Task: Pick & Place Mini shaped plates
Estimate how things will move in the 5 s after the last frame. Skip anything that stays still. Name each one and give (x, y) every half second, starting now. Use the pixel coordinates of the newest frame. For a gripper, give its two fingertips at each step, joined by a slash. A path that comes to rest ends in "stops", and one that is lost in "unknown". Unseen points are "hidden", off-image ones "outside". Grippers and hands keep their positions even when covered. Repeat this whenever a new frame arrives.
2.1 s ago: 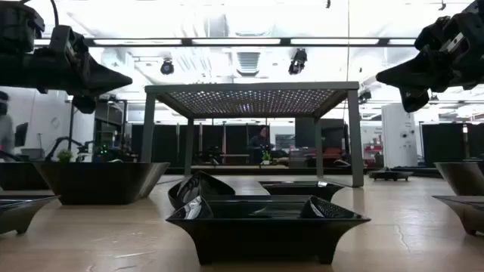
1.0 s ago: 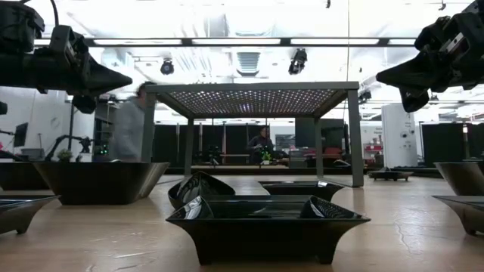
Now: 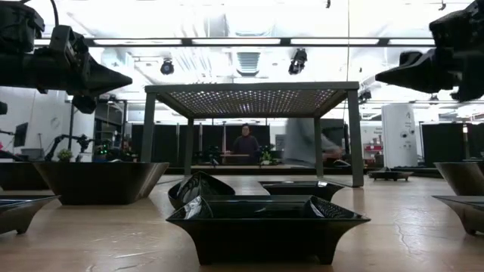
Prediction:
black square bowl: (479, 181) (479, 181) (479, 181) (479, 181) (479, 181) (479, 181) (480, 180) (482, 175) (444, 49) (382, 34) (315, 47)
robot's left gripper: (131, 89)/(131, 89) (131, 90)/(131, 89) (131, 88)/(131, 88) (132, 84)/(132, 84) (132, 76)/(132, 76) (133, 70)/(133, 70) stops
robot's right gripper: (376, 78)/(376, 78) (375, 72)/(375, 72) (384, 52)/(384, 52) outside outside outside outside outside outside (378, 19)/(378, 19) (328, 53)/(328, 53)

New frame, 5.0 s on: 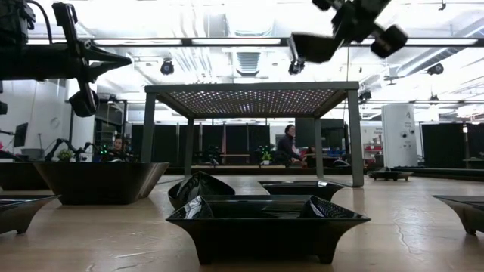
black square bowl: (315, 47) (307, 85) (306, 88) stops
robot's left gripper: (132, 68)/(132, 68) (132, 67)/(132, 67) (132, 67)/(132, 67) (132, 67)/(132, 67) (132, 67)/(132, 67) (130, 60)/(130, 60) (128, 55)/(127, 49) (103, 49)/(100, 31) (83, 102)/(84, 93) (72, 136)/(69, 132) (64, 152)/(61, 150)
robot's right gripper: (328, 53)/(328, 53) (318, 85)/(318, 85) (318, 89)/(318, 89) (318, 88)/(318, 89) (315, 79)/(324, 86) (322, 40)/(329, 50) (323, 18)/(328, 27) outside/(309, 4) outside outside outside

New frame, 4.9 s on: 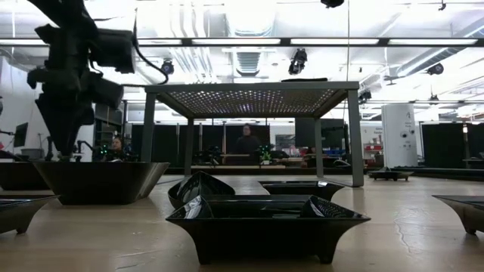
black square bowl: (27, 176) (27, 176) (30, 176) (15, 143) (134, 18) hidden hidden (204, 0) hidden hidden hidden
robot's left gripper: (65, 149)/(62, 146) (63, 164)/(60, 162) (53, 166)/(53, 165) (24, 128)/(24, 128) (130, 24)/(130, 24) outside outside outside outside outside outside

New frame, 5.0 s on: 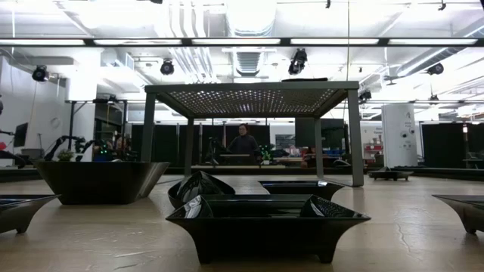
black square bowl: hidden (254, 0) (278, 1) (299, 11) (304, 53) (304, 69) (305, 82) (304, 87) stops
robot's left gripper: outside outside outside outside outside outside outside outside outside outside (101, 39)/(116, 17)
robot's right gripper: outside outside outside (316, 11)/(316, 11) (323, 55)/(323, 55) (318, 70)/(318, 70) (321, 81)/(321, 81) (316, 77)/(322, 81) (305, 47)/(315, 55) (302, 30)/(309, 37) (297, 14)/(301, 21)

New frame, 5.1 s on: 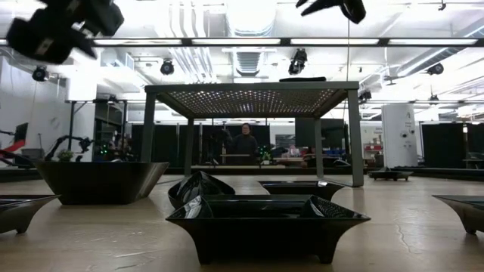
black square bowl: (101, 182) (101, 182) (101, 182) (93, 178) (114, 144) (196, 24) (218, 2) (213, 3) (217, 0) (222, 0) hidden
robot's left gripper: (94, 55)/(111, 35) (71, 129)/(94, 114) (71, 163)/(95, 150) (76, 168)/(89, 160) (105, 135)/(106, 135) (184, 28)/(184, 28) outside outside outside outside outside
robot's right gripper: (296, 7)/(300, 13) outside outside outside outside outside outside outside outside stops

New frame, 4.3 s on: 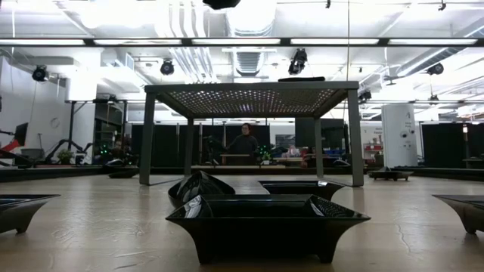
black square bowl: (222, 0) hidden hidden hidden (283, 9) (289, 29) (296, 49) (299, 66) (297, 78) (296, 88) (296, 88)
robot's right gripper: outside outside outside outside (290, 16)/(290, 16) (306, 39)/(306, 39) (307, 59)/(307, 59) (308, 74)/(308, 74) (309, 77)/(310, 78) (303, 68)/(312, 74) (292, 20)/(298, 29)

